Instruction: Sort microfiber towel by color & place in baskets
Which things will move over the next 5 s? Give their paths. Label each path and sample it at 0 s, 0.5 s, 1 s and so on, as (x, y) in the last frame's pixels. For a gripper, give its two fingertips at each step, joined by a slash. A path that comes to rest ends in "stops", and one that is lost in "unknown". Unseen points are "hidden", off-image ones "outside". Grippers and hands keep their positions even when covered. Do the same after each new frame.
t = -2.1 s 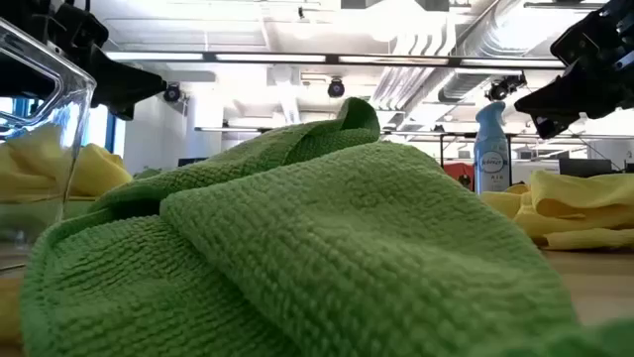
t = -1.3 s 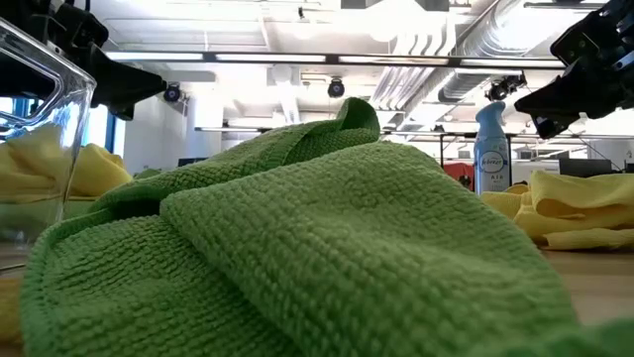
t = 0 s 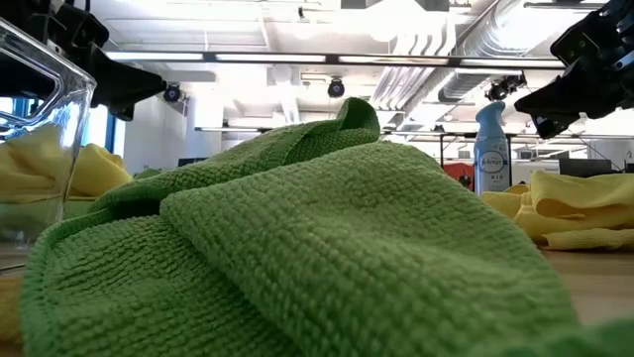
green microfiber towel: (144, 198) (144, 198) (144, 198) (144, 198) (144, 198) (144, 198) (144, 198) (146, 196) (173, 115) (162, 66) (116, 49)
robot's left gripper: (165, 85)/(162, 82) (165, 86)/(162, 81) (170, 65)/(168, 59) (177, 46)/(175, 39) (188, 84)/(195, 78) (165, 127)/(183, 123) (153, 176)/(172, 176) (161, 177)/(162, 177) (186, 62)/(186, 62) outside outside

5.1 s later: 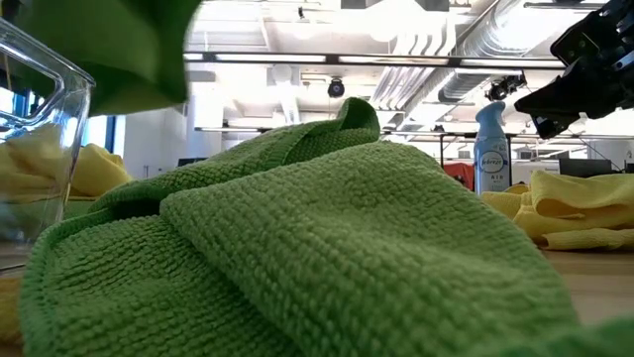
green microfiber towel: (104, 45) (19, 32) (40, 10) (12, 79) hidden hidden hidden hidden hidden hidden hidden

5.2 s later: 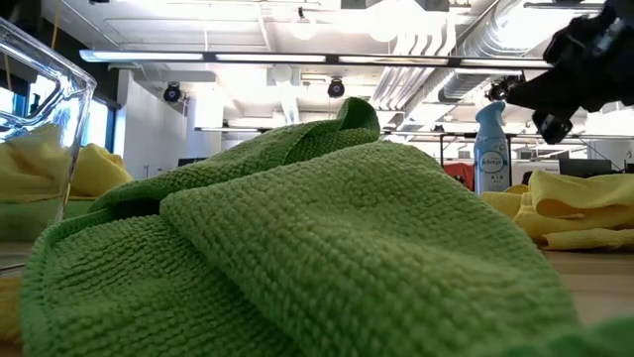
yellow microfiber towel: (569, 204) (569, 204) (569, 204) (569, 204) (569, 206) (565, 206) (547, 167) (518, 94) hidden hidden hidden
robot's left gripper: outside (124, 83)/(126, 66) (228, 84)/(228, 75) (217, 84)/(214, 75) (208, 61)/(204, 50) (208, 61)/(204, 50) (208, 61)/(204, 51) (209, 61)/(204, 51) (208, 61)/(204, 51) (209, 66)/(207, 57) (209, 66)/(207, 57)
robot's right gripper: (505, 98)/(505, 98) (491, 72)/(491, 72) (478, 35)/(478, 35) (535, 106)/(539, 106) (541, 182)/(578, 183) (547, 219)/(561, 221) (528, 131)/(528, 131) outside outside outside outside

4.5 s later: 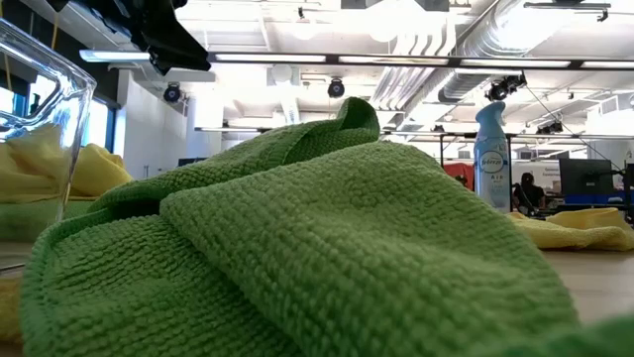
robot's left gripper: (209, 66)/(207, 57) (209, 66)/(207, 57) (209, 67)/(207, 57) (209, 67)/(207, 58) (210, 69)/(209, 62) (228, 35)/(227, 30) (258, 7)/outside (320, 47)/(328, 39) (315, 180)/(324, 178) (317, 194)/(318, 193) (323, 78)/(323, 78)
robot's right gripper: outside outside outside outside outside (565, 41)/(573, 57) (539, 72)/(538, 79) (544, 62)/(542, 72) stops

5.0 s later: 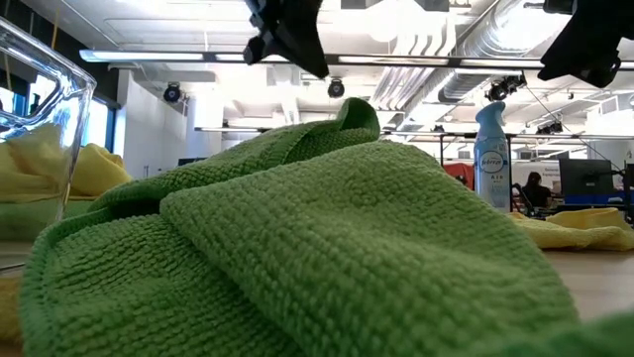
yellow microfiber towel: hidden hidden hidden (357, 164) (408, 83) (394, 64) (370, 62) (352, 63) (361, 56) (477, 65) hidden
robot's left gripper: (323, 78)/(323, 78) (312, 168)/(324, 165) (313, 217)/(320, 215) (360, 107)/(360, 107) outside outside outside outside outside outside outside
robot's right gripper: (543, 64)/(540, 76) (542, 63)/(540, 76) (540, 65)/(538, 76) (535, 65)/(533, 77) outside outside outside outside outside outside outside

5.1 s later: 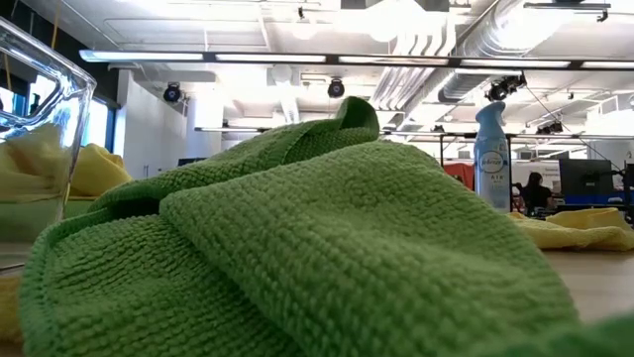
robot's left gripper: outside (267, 6)/outside outside outside outside outside outside outside outside outside outside
robot's right gripper: outside outside outside outside outside outside outside outside outside outside (465, 8)/(465, 8)

